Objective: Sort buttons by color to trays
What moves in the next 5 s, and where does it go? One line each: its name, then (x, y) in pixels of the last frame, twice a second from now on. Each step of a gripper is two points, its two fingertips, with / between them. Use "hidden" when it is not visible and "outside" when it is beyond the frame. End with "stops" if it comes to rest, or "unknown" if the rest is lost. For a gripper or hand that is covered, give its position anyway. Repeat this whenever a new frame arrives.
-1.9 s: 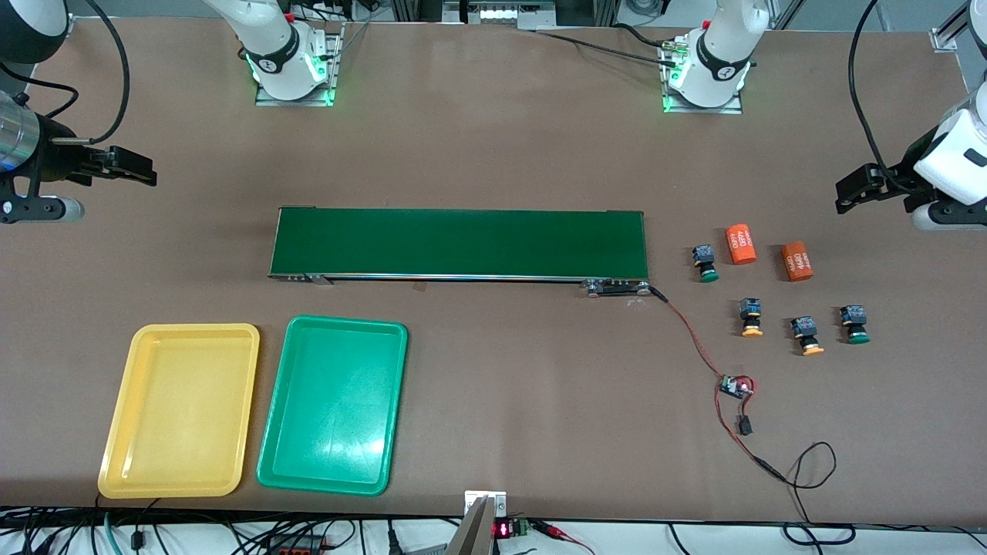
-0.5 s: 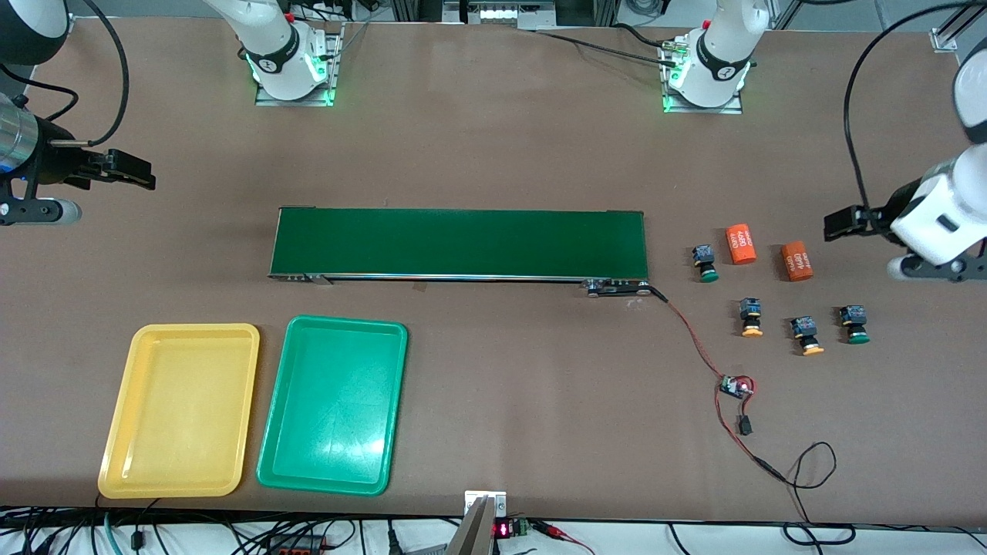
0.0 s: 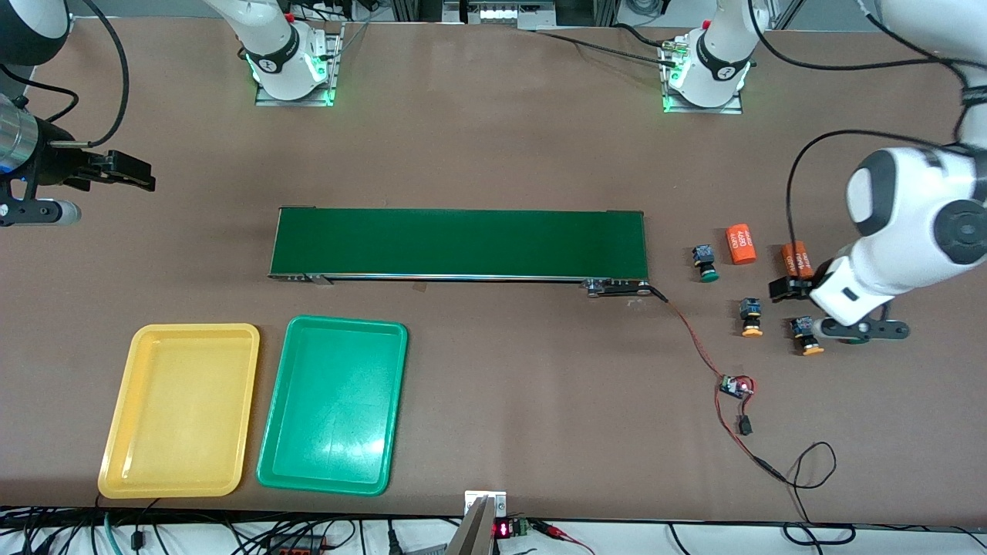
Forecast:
yellow push button: (751, 316) (751, 316) (750, 315) (741, 304) (716, 290) (670, 272) (623, 255) (593, 244) (582, 244) (573, 244) (564, 244)
robot's left gripper: (773, 299)/(822, 301) (739, 315)/(782, 317) (731, 316)/(755, 317) (750, 317)/(765, 318) (668, 273)/(684, 274) (606, 249)/(621, 250) (590, 244)/(619, 246) (652, 277)/(697, 271) (770, 317)/(818, 312) (789, 291)/(832, 286) (783, 266)/(821, 263)
robot's right gripper: (91, 186)/(151, 186) (91, 186)/(150, 187) (91, 186)/(150, 187) (89, 187)/(149, 188) (89, 187)/(148, 188) (88, 187)/(147, 188) (89, 193)/(149, 193) (118, 195)/(175, 192) (212, 202)/(265, 198) (221, 213)/(273, 211) (200, 200)/(252, 200)

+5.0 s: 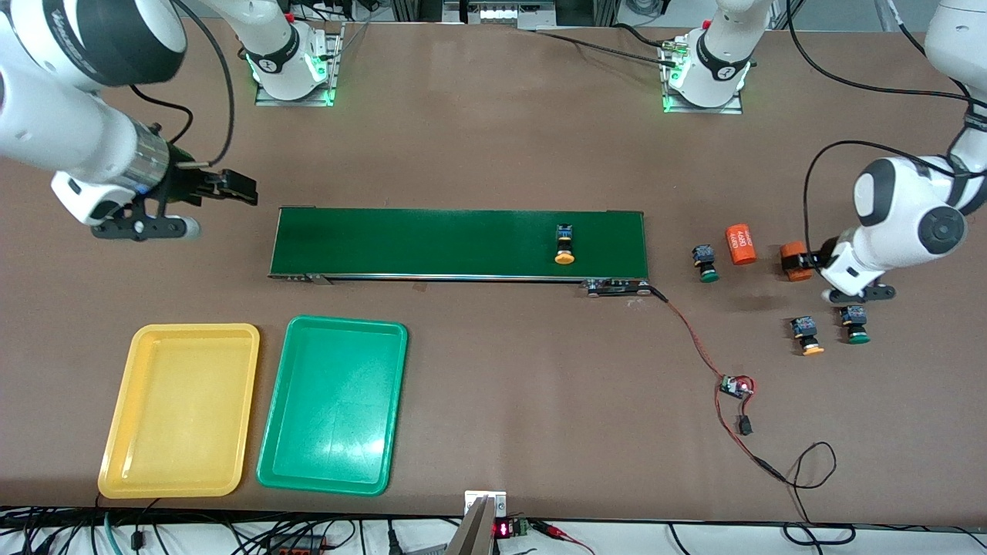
yellow push button: (564, 244) (554, 244) (546, 244) (537, 244) (528, 244) (519, 244) (510, 244) (502, 244) (493, 244) (484, 244) (476, 244)
orange cylinder: (796, 261) (798, 264) (758, 268) (718, 271) hidden hidden (587, 239) (579, 236) (573, 236) (563, 237) (554, 237)
robot's left gripper: (785, 267)/(823, 264) (789, 266)/(808, 265) (784, 264)/(806, 271) (726, 261)/(740, 279) (660, 249)/(663, 271) (606, 234)/(605, 256) (607, 226)/(609, 267) (659, 255)/(676, 296) (760, 297)/(799, 324) (824, 318)/(869, 327) (795, 325)/(836, 326)
robot's right gripper: (201, 201)/(253, 201) (216, 171)/(263, 169) (325, 160)/(373, 160) (351, 164)/(397, 170) (357, 168)/(402, 174) (386, 176)/(430, 184) (396, 193)/(440, 200) (396, 195)/(439, 203) (413, 199)/(457, 205) (437, 213)/(481, 218) (446, 223)/(488, 227)

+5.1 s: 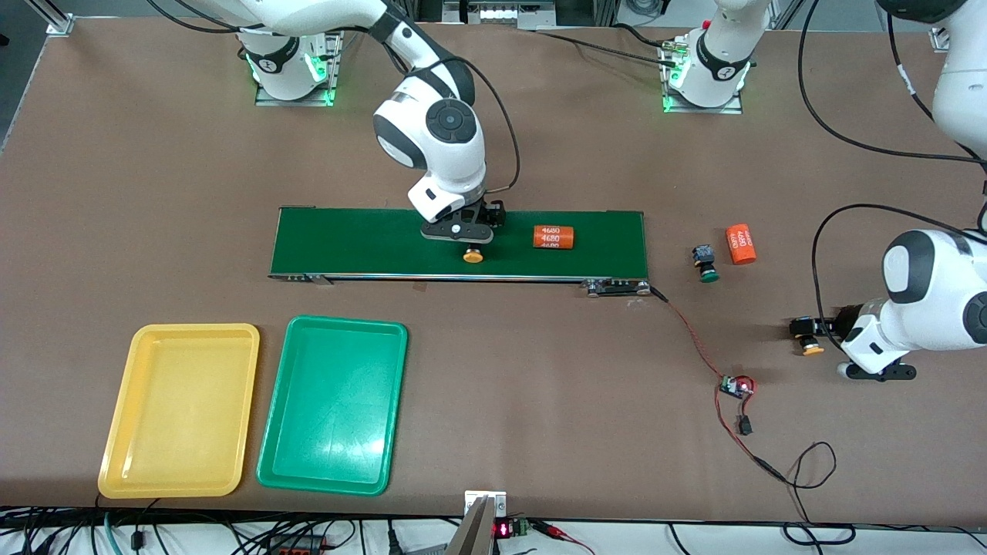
yellow push button: (473, 244) (465, 244) (447, 251) hidden (187, 290) (170, 333) (167, 355) stops
yellow push button: (807, 335) (807, 335) (785, 323) (713, 288) hidden hidden hidden hidden (557, 244) (548, 244) (538, 244)
orange cylinder: (552, 237) (543, 237) (535, 237) (526, 237) (515, 237) (507, 237) (498, 237) (488, 237) (478, 236) (468, 236) (459, 236)
robot's left gripper: (792, 330)/(832, 330) (791, 331)/(815, 330) (774, 318)/(791, 319) (709, 276)/(723, 289) (644, 235)/(652, 253) (600, 228)/(614, 240) (566, 230)/(582, 238) (585, 240)/(625, 255) (659, 266)/(705, 271) (723, 259)/(766, 256) (723, 247)/(763, 245)
robot's right gripper: (446, 227)/(488, 230) (447, 237)/(478, 240) (436, 258)/(451, 259) (335, 275)/(352, 275) (180, 294)/(197, 292) (159, 347)/(176, 344) (152, 367)/(168, 364) (138, 371)/(172, 363) (126, 356)/(175, 347) (148, 298)/(200, 294) (226, 231)/(276, 233)

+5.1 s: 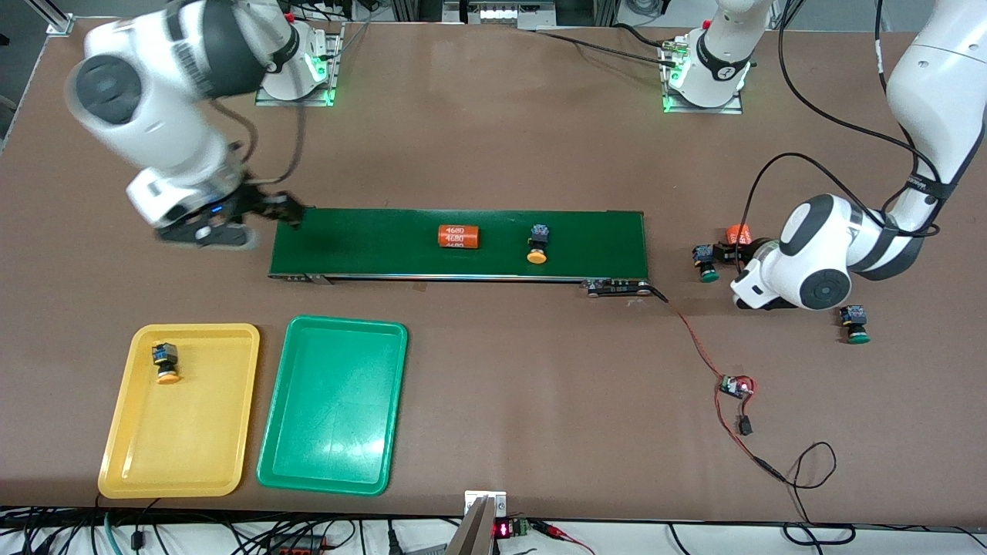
yellow push button: (537, 244) (526, 244) (517, 244) (508, 244) (498, 244) (488, 244) (479, 244) (472, 244) (462, 244) hidden hidden
orange cylinder: (458, 236) (448, 236) (438, 236) (428, 236) (419, 236) (409, 236) (399, 236) (392, 235) (382, 234) (373, 234) (365, 234)
orange cylinder: (740, 244) (742, 241) hidden (623, 247) (619, 248) (611, 251) (598, 238) (585, 230) (579, 235) (571, 237) (562, 237)
robot's left gripper: (721, 245)/(760, 244) (727, 243)/(748, 243) (705, 236)/(729, 240) (631, 224)/(650, 238) (618, 239)/(626, 259) (624, 236)/(641, 274) (663, 253)/(707, 271) (711, 270)/(757, 270) (686, 260)/(725, 259) (691, 261)/(716, 260) (688, 257)/(705, 258)
robot's right gripper: (241, 224)/(292, 228) (353, 191)/(401, 199) (399, 180)/(445, 190) (419, 189)/(463, 199) (420, 193)/(464, 203) (423, 204)/(468, 212) (433, 213)/(476, 219) (434, 232)/(475, 237) (439, 235)/(480, 240) (435, 242)/(472, 246) (434, 260)/(448, 262)

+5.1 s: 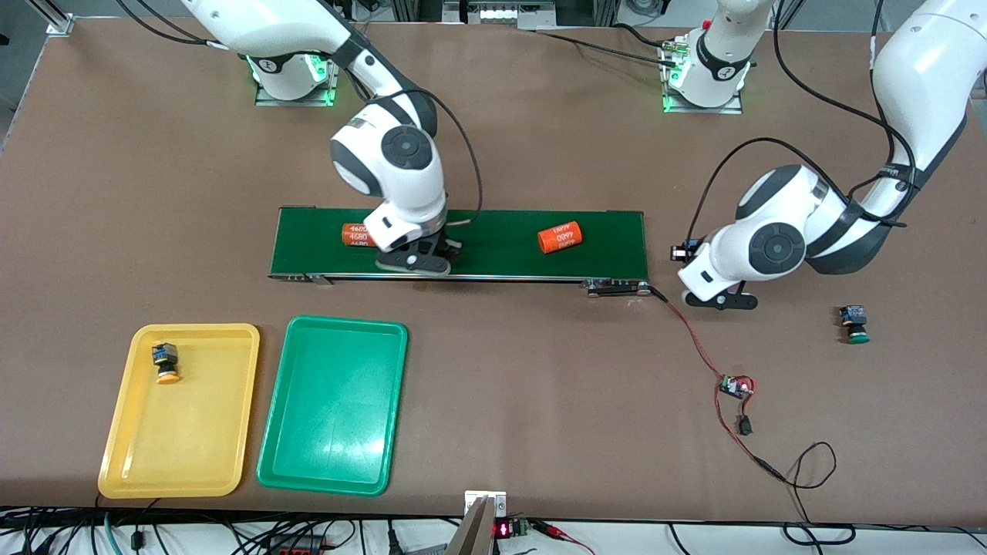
yellow push button: hidden hidden (170, 313) (178, 340) (188, 364) (206, 365) stops
orange cylinder: (362, 234) hidden (345, 234) (337, 234) (329, 234) (321, 234) (312, 234) (303, 233) (294, 233) (287, 230) (275, 230)
orange cylinder: (560, 237) (550, 237) (541, 237) (533, 237) (525, 237) (517, 237) (508, 237) (499, 237) (490, 237) (483, 237) (474, 237)
green push button: (691, 256) (643, 245) (607, 245) (598, 244) (590, 244) (581, 244) (573, 244) (564, 244) (555, 244) (548, 244) (539, 244)
green push button: (854, 324) (854, 324) (854, 324) hidden hidden (854, 324) (835, 315) (812, 305) (737, 284) hidden hidden
robot's left gripper: (682, 255)/(700, 256) (623, 239)/(641, 241) (604, 237)/(641, 239) (674, 277)/(719, 271) (792, 317)/(840, 312) (836, 324)/(883, 325) (842, 326)/(866, 327) (810, 308)/(828, 312) (721, 282)/(739, 288) (611, 247)/(629, 253) (609, 244)/(630, 249)
robot's right gripper: (422, 264)/(436, 267) (300, 294)/(318, 295) (161, 325)/(179, 322) (162, 370)/(179, 366) (169, 380)/(186, 376) (191, 380)/(207, 377) (189, 378)/(223, 373) (179, 378)/(226, 371) (170, 342)/(219, 338) (198, 299)/(248, 302) (211, 247)/(264, 250)

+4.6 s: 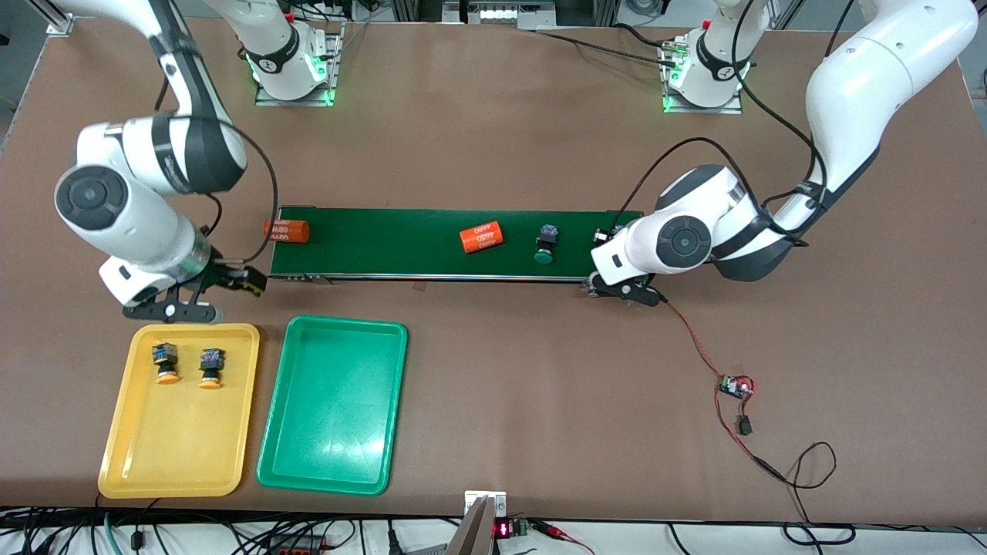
orange cylinder: (285, 230) (272, 230) (260, 230) (248, 232) (238, 231) stops
orange cylinder: (481, 237) (473, 237) (464, 237) (454, 237) (446, 236) (437, 236) (428, 236) (419, 236) (411, 236) (403, 236) (394, 236)
green push button: (546, 244) (537, 244) (529, 244) (520, 244) (511, 244) (502, 244) (493, 244) (485, 244) (477, 244) (468, 244) hidden
green push button: hidden hidden (613, 247) (603, 247) (595, 247) (587, 247) (577, 247) (568, 247) (560, 247) (552, 247) (544, 247)
robot's left gripper: (606, 243)/(623, 249) (607, 246)/(633, 251) (651, 260)/(700, 260) (738, 282)/(790, 281) (820, 255)/(876, 259) (833, 237)/(896, 239) (835, 226)/(899, 227) (830, 222)/(893, 224) stops
robot's right gripper: (206, 287)/(256, 291) (211, 244)/(264, 247) (212, 243)/(264, 247) (231, 240)/(282, 245) (286, 227)/(335, 236) (356, 218)/(404, 228) (399, 222)/(445, 227) (422, 220)/(465, 227) (440, 219)/(481, 229) (440, 226)/(480, 237) (442, 236)/(479, 246)

